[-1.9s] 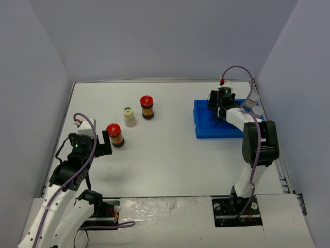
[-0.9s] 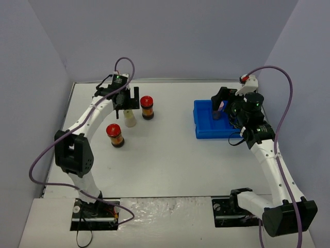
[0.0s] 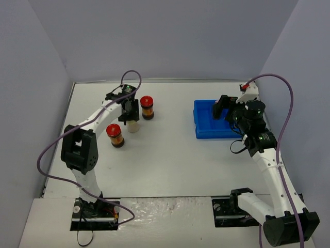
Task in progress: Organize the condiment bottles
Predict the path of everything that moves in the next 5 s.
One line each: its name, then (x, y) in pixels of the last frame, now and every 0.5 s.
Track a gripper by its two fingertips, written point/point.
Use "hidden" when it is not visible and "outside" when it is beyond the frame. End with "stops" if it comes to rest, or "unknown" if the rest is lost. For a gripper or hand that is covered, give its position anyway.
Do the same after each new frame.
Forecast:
yellow-capped spice bottle: (132, 122) (173, 136) (173, 136) (173, 136) (173, 136) (173, 136) (193, 113) (222, 112) (220, 118) stops
robot's left gripper: (131, 121)/(138, 120) (168, 133)/(175, 135) (165, 129)/(181, 135) (123, 120)/(143, 121) (86, 142)/(107, 139) (84, 143)/(105, 141) stops
robot's right gripper: (213, 106)/(231, 106) (212, 108)/(230, 108) (210, 112)/(228, 111) (182, 126)/(199, 121) (168, 136)/(180, 125) (168, 136)/(174, 131) (184, 116)/(190, 113) (220, 109)/(227, 109) (217, 115)/(224, 116) (214, 117)/(226, 119) (186, 96)/(204, 92)

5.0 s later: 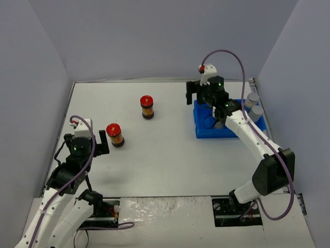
red-lidded sauce jar: (147, 107) (147, 107) (147, 108) (146, 108) (156, 113) (185, 102) (206, 101) (204, 103) (203, 106) stops
robot's left gripper: (84, 143)/(104, 141) (84, 143)/(105, 141) (84, 143)/(104, 141) (84, 143)/(105, 141) (84, 143)/(105, 141) (84, 143)/(105, 141) (85, 143)/(105, 141) (85, 143)/(105, 141) (85, 143)/(106, 141) (95, 143)/(114, 141) (103, 135)/(122, 132)
robot's right gripper: (186, 96)/(203, 92) (148, 109)/(160, 99) (139, 113)/(150, 103) (138, 109)/(148, 101) (144, 111)/(152, 105) (168, 102)/(178, 96) (199, 97)/(211, 95) (198, 101)/(209, 99) (196, 104)/(206, 102) (195, 102)/(210, 100) (203, 86)/(222, 83)

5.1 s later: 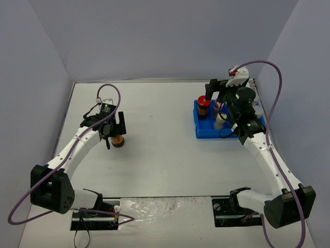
red-lidded sauce jar: (115, 135) (131, 134) (167, 131) (173, 131) (172, 131) (172, 131) (171, 131) (185, 124) (206, 114) (207, 117) (206, 120)
robot's left gripper: (104, 134)/(122, 131) (117, 135)/(128, 134) (165, 130)/(175, 133) (165, 128)/(182, 132) (133, 115)/(151, 115) (99, 131)/(118, 128) (97, 134)/(116, 132) stops
robot's right gripper: (206, 85)/(225, 82) (208, 93)/(228, 92) (209, 99)/(229, 98) (207, 107)/(226, 104) (180, 123)/(196, 115) (165, 133)/(179, 123) (165, 132)/(172, 126) (173, 124)/(183, 118) (201, 109)/(213, 107) (198, 114)/(209, 113) (198, 119)/(210, 118)

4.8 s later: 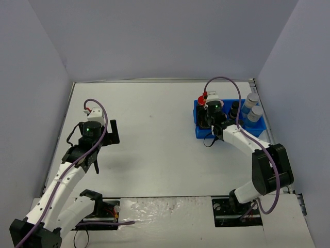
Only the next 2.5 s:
robot's left gripper: (98, 134)/(117, 133) (97, 134)/(116, 132) (84, 124)/(106, 122) (74, 138)/(96, 135) (68, 149)/(90, 144) (69, 151)/(91, 145)
robot's right gripper: (198, 119)/(209, 117) (195, 113)/(212, 111) (217, 92)/(239, 92) (248, 121)/(273, 122) (250, 136)/(274, 137) (249, 136)/(274, 138)

